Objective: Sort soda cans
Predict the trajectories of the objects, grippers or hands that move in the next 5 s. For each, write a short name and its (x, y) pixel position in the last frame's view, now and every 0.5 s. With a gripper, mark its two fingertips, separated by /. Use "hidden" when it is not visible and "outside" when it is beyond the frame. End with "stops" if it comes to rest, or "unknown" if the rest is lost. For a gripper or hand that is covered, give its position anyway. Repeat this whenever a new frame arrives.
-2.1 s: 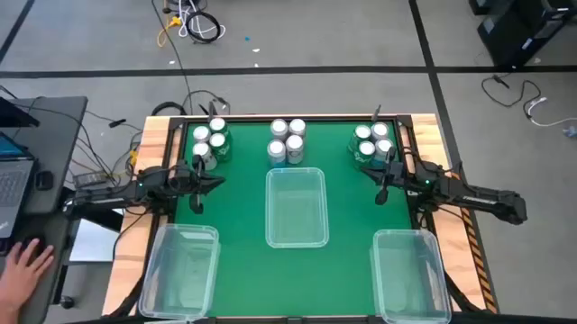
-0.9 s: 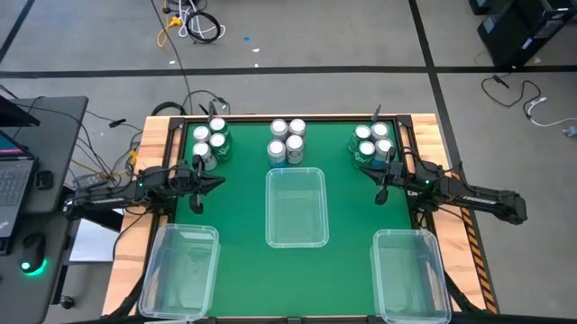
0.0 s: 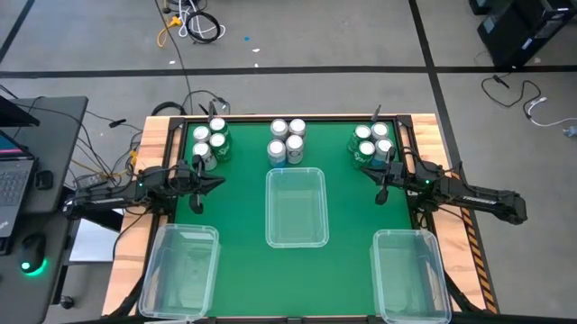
robot's left gripper: (226, 181)/(226, 181) (224, 178)/(224, 178) (222, 179)/(222, 180) (240, 183)/(240, 183) (213, 160)/(213, 160) (200, 155)/(200, 155) (194, 150)/(195, 151) (197, 145)/(204, 152) (197, 144)/(207, 151) (197, 148)/(210, 155) (193, 149)/(207, 157)

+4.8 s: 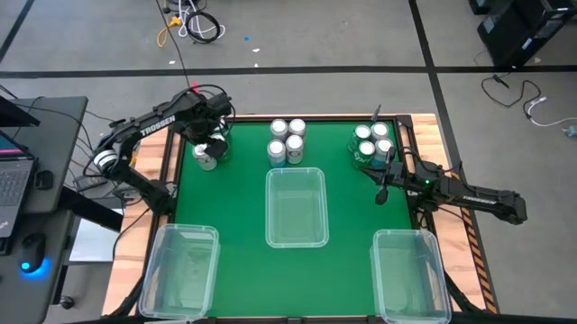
silver soda can with red lettering: (205, 157) (205, 157) (207, 154) (206, 155) (206, 155) (206, 155) (206, 155) (206, 155) (206, 156) (208, 158) (228, 161)
robot's left gripper: (195, 144)/(208, 153) (193, 148)/(207, 157) (196, 142)/(210, 151) (195, 145)/(208, 154) (195, 142)/(208, 151) (196, 142)/(210, 151) (196, 143)/(209, 151) (198, 143)/(211, 152) (197, 149)/(208, 158) (197, 150)/(206, 158) (215, 145)/(225, 153)

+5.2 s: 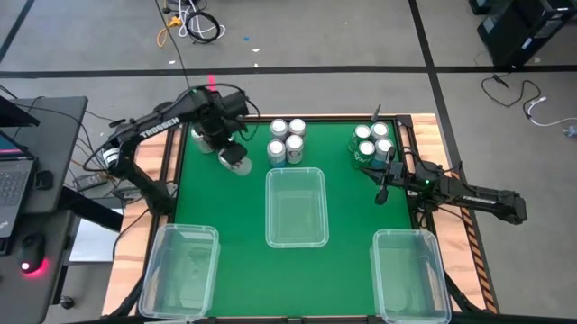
silver soda can with red lettering: (235, 162) (249, 199) (232, 239) (226, 260) (235, 249) (246, 209) (238, 217) (235, 225) (239, 226) (252, 239) (258, 256)
robot's left gripper: (223, 152)/(232, 160) (232, 187)/(240, 197) (214, 233)/(222, 245) (201, 250)/(212, 261) (214, 234)/(224, 244) (225, 195)/(231, 207) (216, 204)/(220, 217) (217, 207)/(220, 222) (220, 209)/(223, 225) (239, 227)/(240, 243) (248, 243)/(247, 259)
robot's right gripper: (359, 168)/(359, 168) (359, 168)/(359, 168) (359, 168)/(359, 168) (359, 168)/(359, 168) (359, 168)/(359, 168) (359, 168)/(359, 168) (359, 168)/(359, 168) (359, 168)/(359, 168) (369, 155)/(369, 155) stops

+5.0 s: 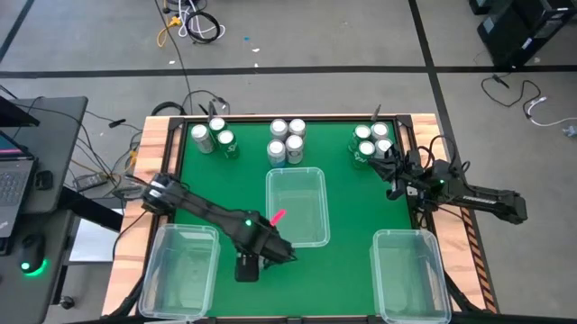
silver soda can with red lettering: (258, 256) hidden hidden hidden hidden hidden hidden hidden hidden (225, 221) (203, 237)
robot's left gripper: (248, 243)/(247, 259) (251, 253)/(251, 269) (244, 253)/(245, 269) (239, 258)/(240, 274) (248, 256)/(251, 276) (247, 253)/(253, 277) (245, 252)/(250, 275) (240, 248)/(242, 269) (244, 221)/(250, 240) (200, 203)/(210, 219) (184, 231)/(193, 248)

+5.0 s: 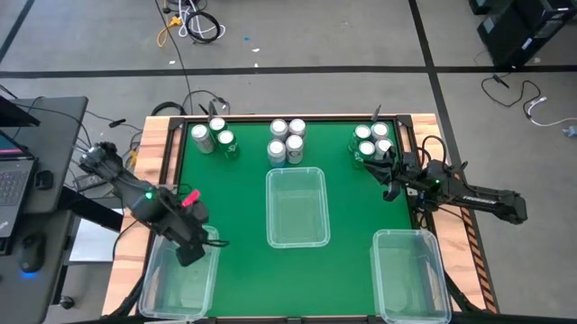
silver soda can with red lettering: (203, 237) (208, 228) (214, 220) (216, 217) (214, 218) (213, 218) (212, 219) (209, 219) hidden (206, 216) hidden
clear plastic bin: (180, 272) (192, 258) (204, 244) (208, 238) stops
robot's left gripper: (184, 231)/(193, 248) (211, 222)/(218, 240) (206, 206)/(215, 223) (206, 216)/(213, 233) (205, 217)/(212, 234) (206, 212)/(214, 230) (198, 209)/(207, 228) (202, 209)/(210, 229) (208, 212)/(214, 229) (204, 239)/(204, 239) (203, 231)/(203, 231)

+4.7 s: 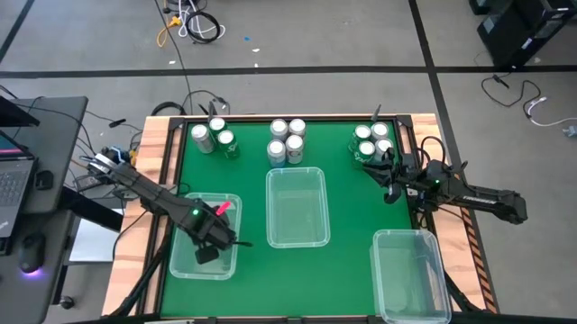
robot's left gripper: (202, 235)/(202, 235) (205, 228)/(205, 228) (221, 220)/(221, 220) (235, 173)/(235, 173) (217, 144)/(217, 144) (196, 133)/(196, 134) (195, 128)/(204, 137) stops
robot's right gripper: (364, 168)/(364, 165) (364, 168)/(364, 165) (364, 167)/(364, 164) (358, 164)/(358, 161) (338, 157)/(339, 153) (331, 157)/(332, 153) (331, 159)/(332, 153) (330, 160)/(332, 153) stops

